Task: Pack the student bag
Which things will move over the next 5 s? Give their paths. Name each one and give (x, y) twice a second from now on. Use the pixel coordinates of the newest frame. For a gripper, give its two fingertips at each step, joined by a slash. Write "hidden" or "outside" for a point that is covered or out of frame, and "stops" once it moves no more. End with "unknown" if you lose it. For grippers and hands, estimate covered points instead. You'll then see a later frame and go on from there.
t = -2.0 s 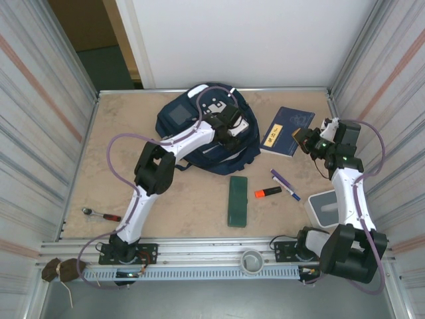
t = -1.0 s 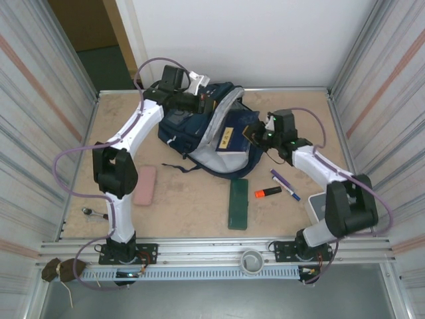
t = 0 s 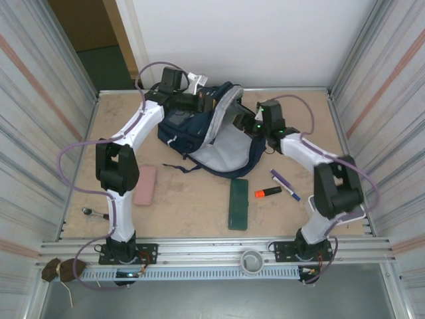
navy backpack: (210, 131) (210, 131) (210, 130) (210, 130) (210, 130) (209, 129) (209, 126) (211, 123) stops
robot's left gripper: (216, 106)/(216, 106) (212, 119)/(221, 120) (153, 154)/(171, 153) (146, 168)/(168, 165) (164, 165)/(183, 164) (166, 159)/(183, 154) (163, 149)/(174, 142) (174, 146)/(175, 146) (177, 140)/(177, 140) stops
robot's right gripper: (234, 122)/(242, 127) (254, 138)/(267, 142) (228, 172)/(248, 167) (227, 196)/(250, 190) (229, 189)/(252, 186) (239, 151)/(255, 158) (247, 141)/(256, 144) (250, 131)/(264, 133) (205, 153)/(217, 152) (193, 163)/(203, 161) (194, 155)/(200, 155)

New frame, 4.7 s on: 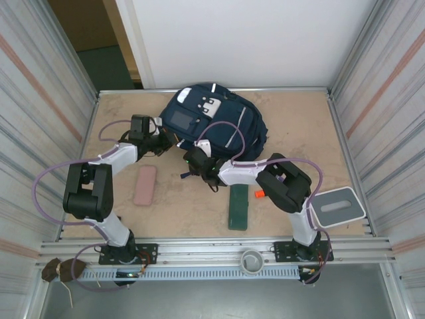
navy backpack: (214, 122) (214, 122) (211, 122) (208, 123) (207, 124) (206, 124) (204, 125) (202, 126) (199, 128) (196, 131) (195, 133)
robot's left gripper: (178, 141)/(178, 140) (178, 140)/(178, 140) (172, 141)/(172, 141) (163, 143)/(169, 138) (180, 134)/(190, 141) (202, 152)/(205, 164) (195, 154)/(195, 155) (203, 149)/(207, 163) (212, 157)/(212, 157) (193, 153)/(196, 160) (216, 153)/(218, 162)
robot's right gripper: (194, 161)/(204, 160) (199, 154)/(200, 154) (218, 160)/(218, 160) (224, 165)/(225, 165) (219, 164)/(219, 164) (216, 162)/(217, 162) (232, 160)/(233, 160) (229, 160)/(230, 160) (226, 159)/(227, 159) (237, 158)/(238, 158) (229, 157)/(230, 157)

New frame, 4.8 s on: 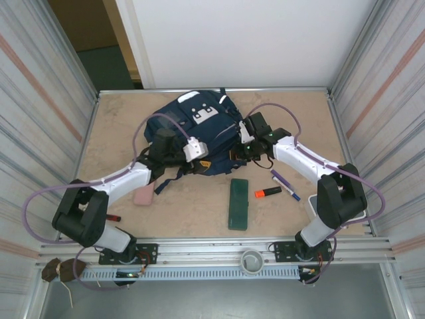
navy backpack: (196, 132) (194, 134) (192, 135) (191, 136) (192, 139) (192, 142) (194, 144) (196, 146) (196, 146) (199, 148) (200, 149)
robot's left gripper: (206, 151)/(209, 163) (213, 155)/(213, 156) (198, 155)/(201, 162) (217, 155)/(218, 160) (199, 159)/(199, 160) (212, 156)/(216, 169) (214, 162)/(214, 163) (213, 168)/(213, 169) (214, 168)/(214, 169) (218, 172)/(219, 176) (207, 159)/(213, 169)
robot's right gripper: (232, 157)/(233, 157) (232, 155)/(233, 155) (235, 155)/(235, 155) (227, 158)/(228, 158) (237, 149)/(238, 149) (234, 150)/(235, 150) (238, 149)/(238, 149) (244, 140)/(252, 143) (237, 130)/(247, 139) (244, 137)/(244, 137) (244, 143)/(244, 143)

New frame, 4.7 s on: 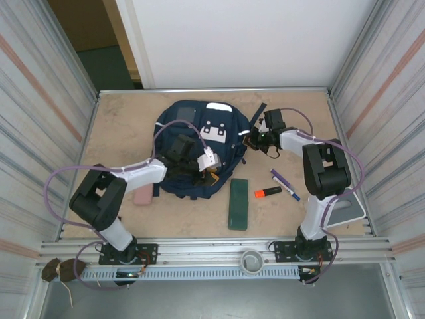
navy backpack: (200, 148) (201, 149) (201, 150) (202, 150) (202, 150) (212, 133) (209, 130) (206, 126) stops
robot's left gripper: (216, 171)/(218, 179) (192, 148)/(202, 156) (173, 157)/(187, 158) (163, 164)/(178, 162) (170, 163)/(184, 160) (183, 131)/(196, 128) (174, 124)/(188, 122) (206, 149)/(219, 151) (210, 150)/(223, 154) (212, 152)/(217, 153) (214, 152)/(216, 152)
robot's right gripper: (244, 142)/(244, 143) (244, 143)/(244, 143) (244, 144)/(245, 144) (245, 145)/(249, 147) (243, 139)/(250, 142) (253, 144)/(253, 145) (232, 149)/(238, 151) (240, 150)/(242, 150) stops

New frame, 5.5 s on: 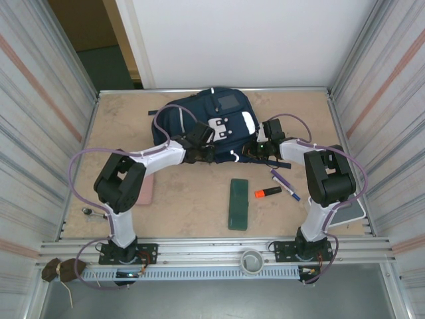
robot's left gripper: (208, 153)/(209, 153) (201, 153)/(202, 153) (203, 153)/(204, 153) (203, 159)/(203, 159) (204, 161)/(205, 161) (204, 161)/(205, 161) (200, 160)/(200, 160) (191, 158)/(192, 158) (198, 157)/(199, 158) (200, 161)/(200, 161) (190, 157)/(191, 157)
robot's right gripper: (244, 152)/(245, 152) (247, 152)/(248, 152) (234, 142)/(243, 146) (231, 144)/(240, 148) (231, 144)/(240, 149) (231, 144)/(240, 149) (241, 145)/(241, 145) (243, 140)/(245, 141) (231, 151)/(244, 156) (228, 154)/(234, 158) (237, 149)/(239, 150)

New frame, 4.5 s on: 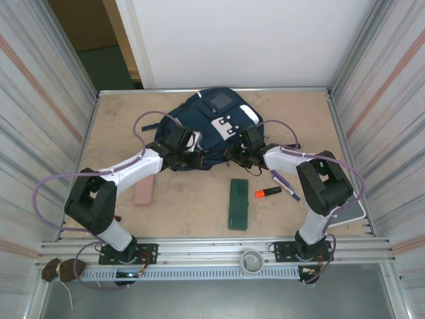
navy backpack: (209, 129) (212, 130) (215, 130) (217, 131) (217, 132) (220, 132) (212, 136) (212, 135) (212, 133) (207, 132) (207, 131)
robot's left gripper: (200, 161)/(200, 161) (190, 157)/(191, 157) (206, 152)/(207, 152) (215, 155)/(216, 155) (209, 157)/(209, 158) (189, 153)/(189, 153) (208, 155)/(209, 155) (211, 156)/(212, 156) (188, 157)/(189, 157) (201, 157)/(201, 157) (218, 154)/(218, 155)
robot's right gripper: (228, 154)/(234, 157) (237, 149)/(239, 150) (243, 138)/(248, 140) (237, 151)/(250, 159) (239, 154)/(239, 154) (246, 148)/(246, 148) (249, 139)/(258, 143) (236, 154)/(246, 160) (249, 153)/(249, 153) (244, 137)/(247, 139) (244, 144)/(257, 150)

